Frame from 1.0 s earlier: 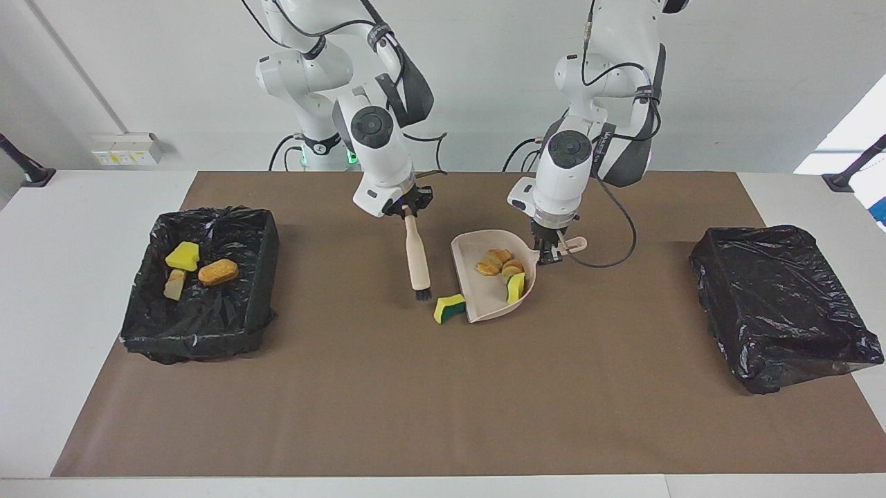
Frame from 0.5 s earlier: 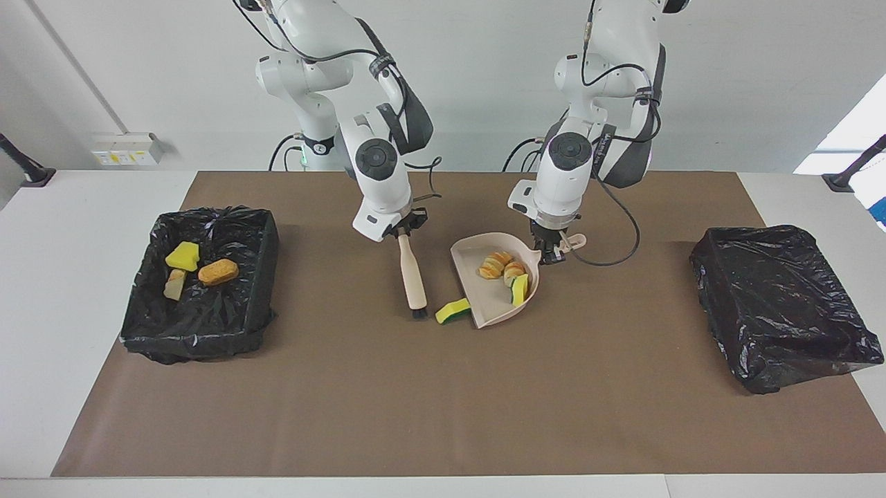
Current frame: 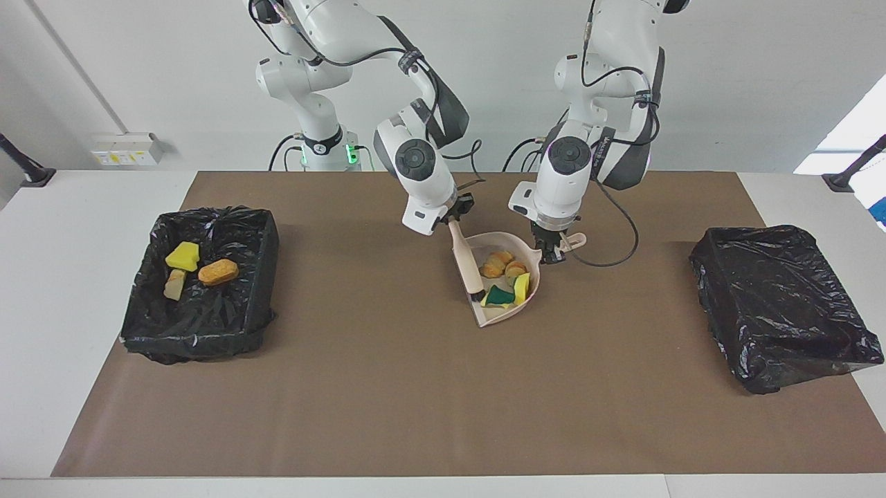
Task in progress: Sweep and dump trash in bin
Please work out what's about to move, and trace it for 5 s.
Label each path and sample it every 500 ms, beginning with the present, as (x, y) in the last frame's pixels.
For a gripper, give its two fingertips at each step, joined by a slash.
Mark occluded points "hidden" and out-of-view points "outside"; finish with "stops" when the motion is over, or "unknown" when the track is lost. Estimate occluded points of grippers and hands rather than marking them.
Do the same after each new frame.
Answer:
wooden-handled brush: (465, 259) (462, 252) (446, 245) (465, 222) (485, 206) stops
beige dustpan: (500, 275) (500, 275) (512, 273) (618, 262) (728, 250) (812, 252) (841, 251) (851, 254) (863, 257) (807, 274) (710, 298)
yellow-green sponge: (498, 296) (497, 300) (507, 302) (624, 292) (741, 279) (821, 278) (824, 280) (780, 314) stops
yellow-green sponge: (522, 288) (521, 286) (532, 287) (650, 275) (770, 262) (856, 262) (857, 265) (765, 287) (764, 290) (764, 290) hidden
striped croissant: (496, 264) (496, 263) (507, 261) (609, 250) (715, 238) (798, 238) (819, 237) (788, 279) (785, 282) hidden (785, 282)
small bread piece: (515, 270) (516, 270) (527, 269) (635, 259) (746, 247) (832, 247) (846, 245) (772, 259) (763, 268) hidden hidden
robot's left gripper: (539, 252)/(544, 263) (540, 252)/(544, 263) (550, 255)/(554, 266) (642, 247)/(648, 258) (782, 219)/(793, 229) (876, 221)/outside outside outside outside (876, 239)/(885, 253) (761, 258)/(773, 270)
robot's right gripper: (446, 223)/(455, 220) (444, 213)/(454, 210) (431, 205)/(441, 202) (445, 186)/(455, 185) (479, 173)/(488, 173) (486, 173)/(495, 173) (479, 177)/(504, 176) (439, 203)/(476, 198) (369, 217)/(410, 207) (297, 228)/(342, 217) (254, 232)/(304, 224)

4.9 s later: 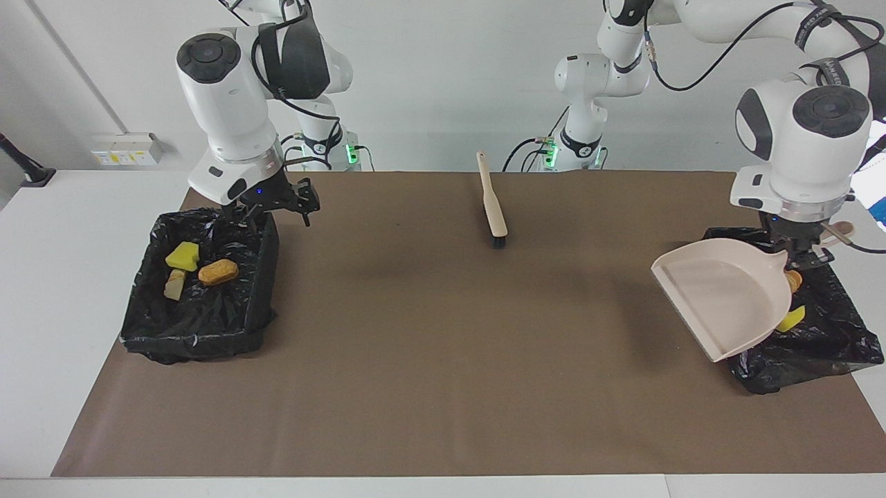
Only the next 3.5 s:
beige dustpan: (725, 293) (630, 322) (551, 333) (500, 326) (488, 326) stops
robot's left gripper: (779, 255)/(791, 267) (660, 274)/(673, 283) (552, 281)/(566, 284) (492, 279)/(506, 280) (476, 283)/(490, 283) (479, 272)/(518, 273) (566, 234)/(611, 236) (643, 166)/(692, 172)
robot's right gripper: (256, 231)/(305, 224) (249, 234)/(299, 227) (202, 232)/(253, 230) (191, 212)/(244, 211) (198, 202)/(249, 201) (206, 191)/(256, 189) stops

